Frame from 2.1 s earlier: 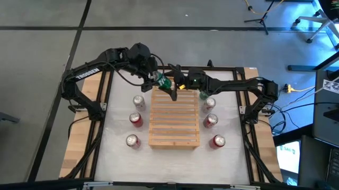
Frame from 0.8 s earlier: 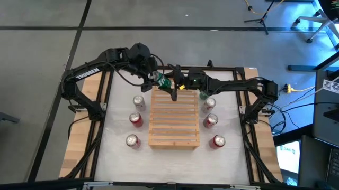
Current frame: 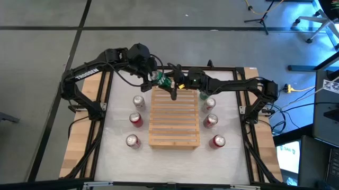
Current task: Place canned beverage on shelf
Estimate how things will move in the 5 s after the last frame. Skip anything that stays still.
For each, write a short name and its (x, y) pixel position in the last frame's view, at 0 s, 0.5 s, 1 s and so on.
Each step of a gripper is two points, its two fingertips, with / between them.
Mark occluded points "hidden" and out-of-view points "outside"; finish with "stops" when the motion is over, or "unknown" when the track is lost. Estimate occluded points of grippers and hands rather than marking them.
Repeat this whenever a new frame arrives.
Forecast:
robot's left gripper: (156, 70)/(158, 84) (142, 69)/(144, 84) (148, 74)/(149, 88) (155, 76)/(155, 89) (156, 75)/(155, 88) (154, 68)/(153, 82) (156, 69)/(156, 84) (161, 72)/(162, 86) (161, 70)/(163, 84) (161, 69)/(163, 83) (161, 71)/(163, 81)

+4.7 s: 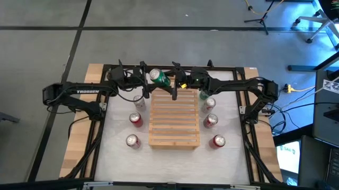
robot's right gripper: (158, 84)/(160, 74) (158, 85)/(160, 73) (158, 85)/(160, 73) (158, 83)/(162, 71) (164, 85)/(167, 73) (165, 83)/(170, 72) stops

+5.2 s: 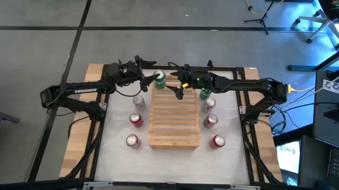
robot's left gripper: (156, 62)/(159, 73) (142, 72)/(146, 81) (147, 77)/(152, 86) (153, 76)/(157, 85) (153, 75)/(157, 84) (147, 76)/(151, 85) (149, 81)/(151, 91) stops
robot's right gripper: (167, 85)/(171, 74) (167, 86)/(171, 74) (167, 86)/(171, 74) (167, 86)/(171, 74) (167, 85)/(172, 74) (181, 83)/(185, 71) (197, 80)/(201, 70) (206, 87)/(205, 75) (207, 93)/(205, 82) (207, 95)/(205, 85) (207, 96)/(205, 85)

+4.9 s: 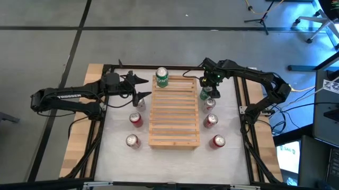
green soda can: (206, 92) (206, 92) (206, 92) (207, 91) (209, 85) (209, 77) (203, 74) (195, 76) (191, 77) stops
robot's right gripper: (207, 96)/(205, 85) (207, 96)/(205, 85) (207, 95)/(206, 86) (207, 95)/(206, 86) (210, 87)/(209, 79) (210, 79)/(210, 69) (208, 76)/(207, 65) (200, 77)/(198, 66) (194, 81)/(192, 71) stops

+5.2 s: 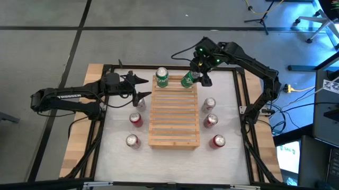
robot's left gripper: (149, 81)/(151, 92) (149, 81)/(151, 92) (149, 81)/(151, 92) (149, 81)/(151, 92) (149, 81)/(151, 92) (149, 81)/(151, 92) (149, 82)/(152, 92) (148, 81)/(151, 91) (133, 79)/(136, 89) (133, 85)/(138, 93) (136, 90)/(142, 97)
robot's right gripper: (193, 82)/(191, 72) (193, 82)/(191, 72) (193, 83)/(190, 70) (192, 83)/(189, 69) (194, 80)/(192, 67) (204, 80)/(202, 65) (211, 90)/(208, 76) (211, 96)/(211, 84) (209, 101)/(210, 89) stops

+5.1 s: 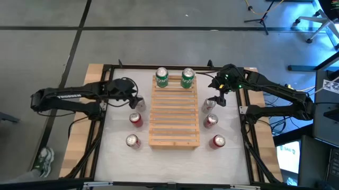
robot's left gripper: (137, 92)/(143, 99) (137, 95)/(142, 103) (137, 96)/(143, 104) (138, 97)/(142, 105) (140, 99)/(142, 108) (141, 98)/(143, 108) (141, 98)/(143, 108) (141, 97)/(143, 109) (141, 97)/(144, 109) (140, 95)/(145, 106) (139, 96)/(146, 105)

